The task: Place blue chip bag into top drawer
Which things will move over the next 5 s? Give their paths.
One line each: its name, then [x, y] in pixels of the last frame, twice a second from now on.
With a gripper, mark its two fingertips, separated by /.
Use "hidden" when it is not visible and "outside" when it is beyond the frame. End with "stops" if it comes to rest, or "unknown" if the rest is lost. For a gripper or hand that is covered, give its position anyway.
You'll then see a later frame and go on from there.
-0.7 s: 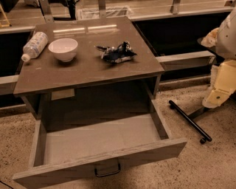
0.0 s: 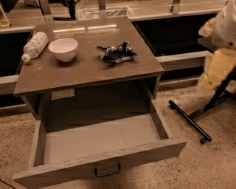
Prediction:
blue chip bag: [117, 53] [116, 53] [116, 53] [115, 52] [112, 50] [110, 49] [110, 49] [110, 49] [107, 48] [104, 45] [100, 41]
robot gripper with yellow fingers: [203, 88]/[200, 33] [172, 73]/[171, 30] [141, 59]/[141, 27] [120, 49]/[120, 28] [118, 46]/[116, 35] [117, 47]/[114, 37] [118, 56]/[114, 27] [114, 63]/[113, 36] [111, 57]/[110, 40] [108, 48]/[106, 38] [105, 43]/[102, 33]

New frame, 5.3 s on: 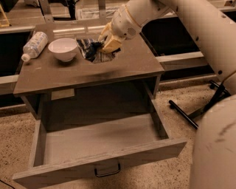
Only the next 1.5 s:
blue chip bag: [98, 50] [93, 70] [91, 86] [99, 121]
robot gripper with yellow fingers: [103, 51]/[100, 40] [97, 69]/[94, 58] [93, 85]/[91, 74] [94, 93]/[91, 72]

